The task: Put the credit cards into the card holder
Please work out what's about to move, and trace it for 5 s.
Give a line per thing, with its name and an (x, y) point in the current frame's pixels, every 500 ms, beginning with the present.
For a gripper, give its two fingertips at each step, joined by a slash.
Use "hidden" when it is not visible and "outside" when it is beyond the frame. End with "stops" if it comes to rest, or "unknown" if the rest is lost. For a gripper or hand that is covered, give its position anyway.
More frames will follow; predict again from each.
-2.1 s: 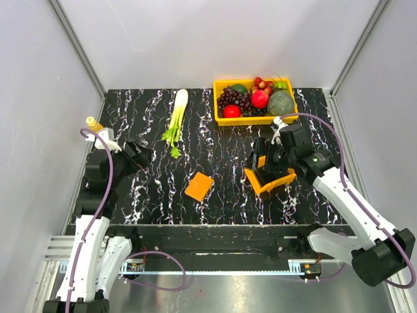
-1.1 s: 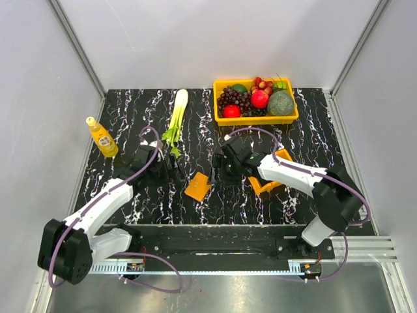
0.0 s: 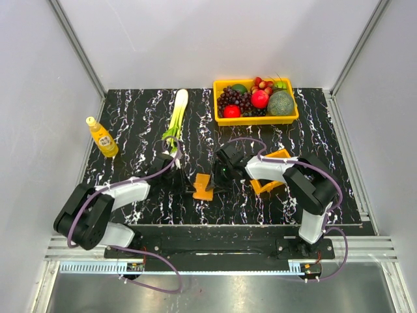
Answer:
orange card holder wallet: (203, 186) (188, 181) (177, 177) (176, 176) (174, 176) (174, 174) (175, 173) (176, 174) (180, 174) (184, 176) (189, 182)
robot's left gripper: (196, 190)/(196, 190) (204, 179)/(204, 179) (199, 181)/(204, 180) (160, 190)/(174, 180) (166, 188)/(172, 182) (171, 182)/(176, 178) (165, 187)/(173, 181) (167, 186)/(173, 181) (176, 183)/(180, 181) (171, 185)/(179, 180) (174, 181)/(180, 177)
robot's right gripper: (206, 190)/(212, 192) (201, 189)/(211, 192) (212, 188)/(224, 189) (185, 165)/(196, 162) (183, 172)/(189, 170) (194, 189)/(199, 188) (179, 159)/(186, 157) (185, 175)/(188, 174) (193, 191)/(196, 191) (190, 161)/(195, 160) (190, 174)/(192, 174)

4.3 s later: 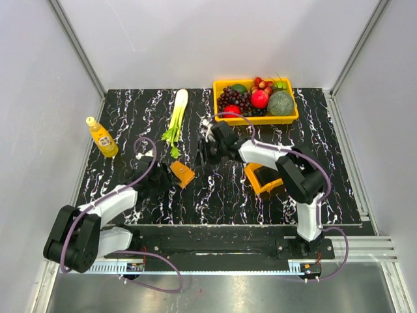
orange card holder wallet: (182, 174) (187, 180) (192, 186) (198, 192) (198, 192) (198, 192) (198, 192) (198, 193) (198, 193) (199, 191) (202, 188)
robot's left gripper: (171, 185)/(180, 180) (171, 184)/(179, 179) (179, 180)/(184, 178) (185, 186)/(192, 185) (189, 190)/(195, 189) (192, 192)/(194, 192) (192, 192)/(194, 192) (197, 188)/(199, 188) (198, 187)/(200, 187) (198, 185)/(199, 185) (202, 182)/(203, 182)
robot's right gripper: (194, 167)/(200, 166) (188, 170)/(193, 170) (196, 186)/(197, 186) (206, 197)/(211, 197) (205, 192)/(210, 190) (205, 196)/(209, 195) (205, 197)/(207, 196) (199, 200)/(200, 199) (197, 198)/(199, 198) (198, 196)/(198, 196) (204, 193)/(204, 193)

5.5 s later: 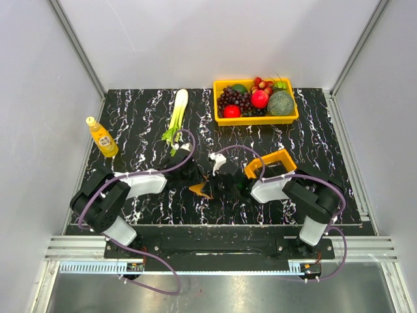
robot's right gripper: (202, 190)/(202, 190) (205, 191)/(205, 191) (216, 187)/(216, 187) (209, 187)/(215, 184) (206, 185)/(212, 182) (204, 186)/(207, 185) (204, 190)/(204, 190) (202, 192)/(203, 191) (200, 191)/(202, 191) stops

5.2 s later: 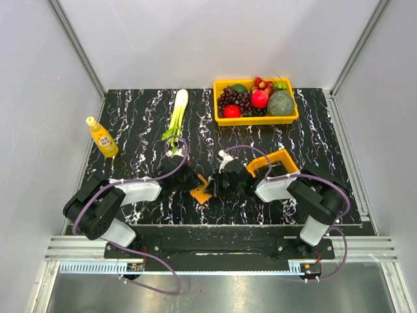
robot's left gripper: (203, 184)/(203, 184) (196, 187)/(201, 185) (189, 197)/(195, 195) (192, 200)/(197, 199) (185, 200)/(192, 199) (179, 183)/(188, 181) (188, 187)/(195, 186) (193, 186)/(196, 185) (195, 185)/(197, 185) (199, 184)/(200, 184) (189, 184)/(194, 182)
robot's right gripper: (204, 191)/(204, 191) (204, 188)/(204, 188) (202, 187)/(202, 187) (202, 187)/(202, 187) (200, 187)/(203, 187) (205, 192)/(214, 189) (201, 195)/(210, 193) (205, 196)/(212, 195) (208, 194)/(208, 194) (210, 198)/(210, 198) (219, 209)/(231, 202)

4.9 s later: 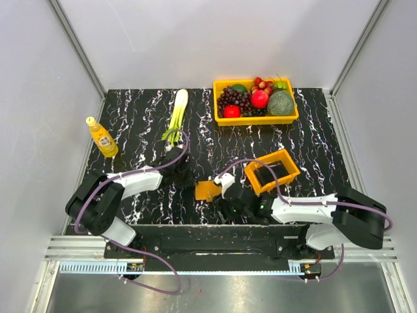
robot's left gripper: (195, 183)/(197, 182) (184, 184)/(193, 182) (192, 177)/(200, 175) (193, 184)/(199, 182) (190, 175)/(201, 172) (224, 174)/(236, 173) (244, 177)/(252, 175) (249, 178)/(257, 175) (251, 176)/(260, 173) stops
robot's right gripper: (215, 213)/(225, 206) (217, 196)/(228, 197) (206, 188)/(216, 191) (222, 164)/(232, 166) (264, 160)/(275, 162) (261, 169)/(272, 171) (260, 171)/(268, 172) (264, 165)/(274, 166) (262, 168)/(270, 169) (257, 170)/(262, 171) (264, 168)/(271, 169)

